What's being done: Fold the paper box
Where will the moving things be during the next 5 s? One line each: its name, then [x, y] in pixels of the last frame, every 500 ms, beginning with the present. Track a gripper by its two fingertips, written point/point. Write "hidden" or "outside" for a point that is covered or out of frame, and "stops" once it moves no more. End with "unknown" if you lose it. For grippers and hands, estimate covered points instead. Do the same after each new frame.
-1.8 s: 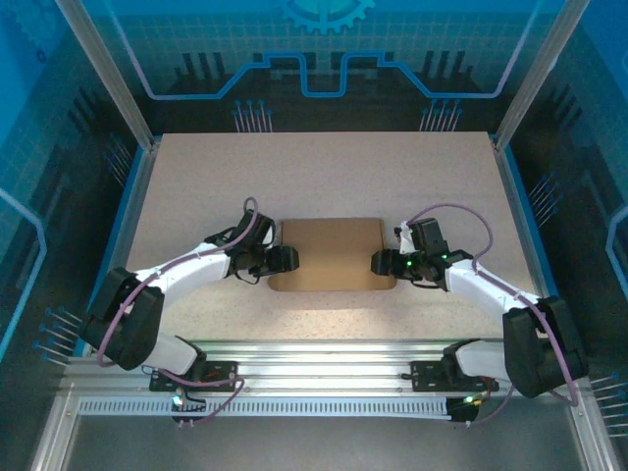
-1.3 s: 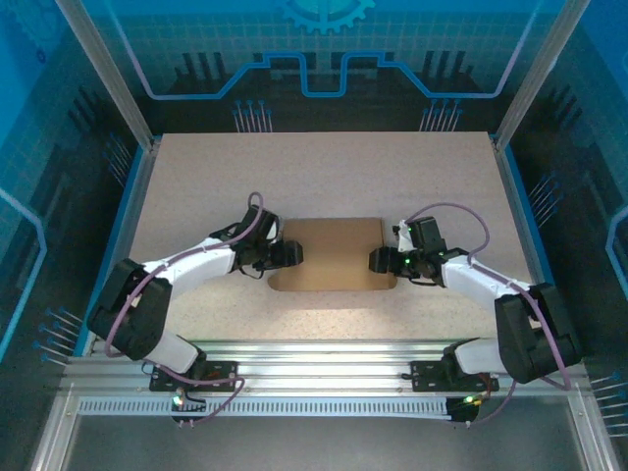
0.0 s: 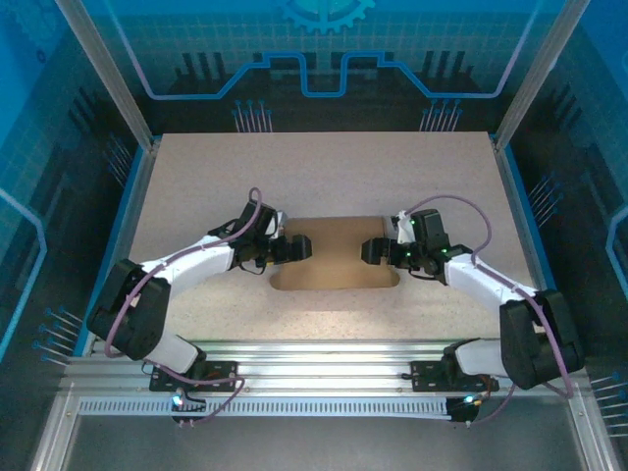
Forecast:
brown cardboard box: [336, 253] [339, 257] [343, 262] [347, 265] [348, 265] [349, 264] [350, 262] [350, 254] [349, 247] stops
robot's left gripper: [280, 257]/[308, 252] [282, 250]/[308, 244] [283, 257]/[306, 242] [286, 265]/[306, 242] [287, 274]/[306, 245] [290, 266]/[310, 236] [290, 257]/[309, 228] [286, 246]/[304, 218] [277, 236]/[299, 216] [268, 227]/[289, 223] [276, 226]/[294, 228]
robot's right gripper: [363, 252]/[389, 255] [371, 245]/[397, 250] [376, 242]/[401, 253] [379, 243]/[404, 259] [379, 245]/[404, 264] [381, 241]/[406, 261] [389, 229]/[410, 251] [401, 219]/[418, 241] [407, 219]/[426, 229] [415, 220]/[429, 222] [407, 224]/[423, 224]

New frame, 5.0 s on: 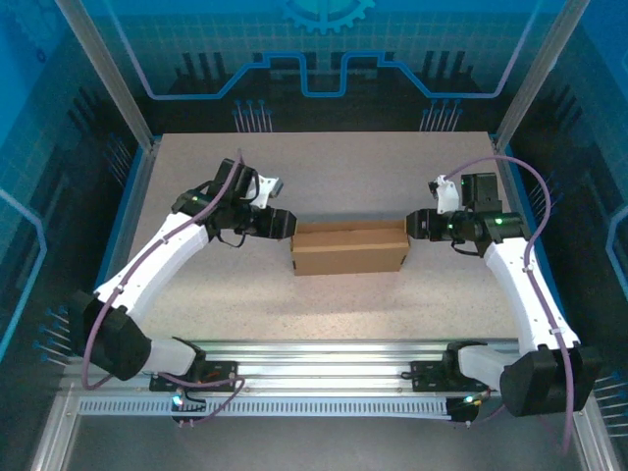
robot's left gripper: [276, 226]/[294, 228] [282, 225]/[292, 227] [284, 230]/[292, 231] [285, 230]/[288, 230] [283, 239]/[287, 239] [282, 245]/[287, 245] [278, 244]/[289, 243] [283, 230]/[295, 229] [293, 234]/[304, 232] [293, 239]/[303, 238] [291, 231]/[305, 229]
robot's right gripper: [408, 224]/[423, 224] [410, 225]/[419, 225] [407, 227]/[412, 227] [407, 228]/[407, 228] [406, 235]/[406, 235] [403, 228]/[416, 226] [395, 223]/[397, 223] [392, 233]/[393, 233] [392, 236]/[393, 236] [392, 236]/[393, 236] [391, 229]/[399, 229]

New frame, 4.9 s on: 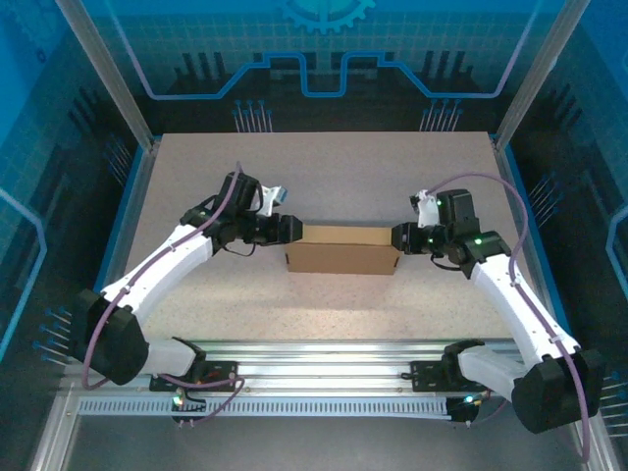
brown cardboard box: [343, 249] [343, 249] [343, 249] [346, 248] [346, 243] [346, 229] [339, 233] [331, 252] [328, 264] [327, 261] [329, 253]
robot's left gripper: [292, 235]/[304, 234] [273, 229]/[299, 225] [273, 241]/[292, 237] [278, 242]/[295, 238] [287, 236]/[299, 233] [289, 227]/[298, 224] [281, 239]/[290, 238] [273, 271]/[288, 269] [267, 279]/[293, 270] [275, 279]/[301, 269] [274, 266]/[302, 256]
robot's right gripper: [391, 235]/[398, 236] [394, 229]/[415, 229] [404, 241]/[418, 245] [399, 239]/[410, 242] [396, 234]/[405, 237] [394, 216]/[402, 218] [385, 230]/[395, 230] [375, 259]/[390, 258] [372, 269]/[396, 271] [367, 273]/[384, 275] [364, 272]/[382, 272]

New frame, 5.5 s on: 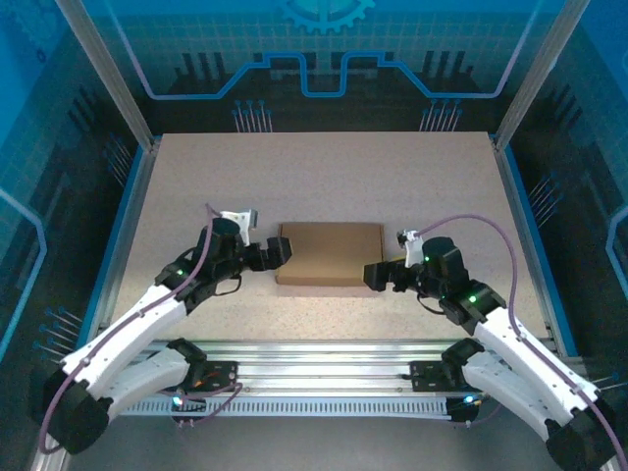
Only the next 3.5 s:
robot's left gripper: [258, 246]/[288, 245] [215, 237]/[251, 236] [201, 226]/[236, 226] [208, 222]/[240, 223] [207, 217]/[239, 218] stops
robot's right gripper: [365, 268]/[391, 262] [379, 268]/[410, 264] [392, 263]/[424, 264] [405, 250]/[438, 256] [414, 229]/[449, 230] [406, 225]/[439, 221] [407, 228]/[440, 224] [407, 219]/[440, 215]

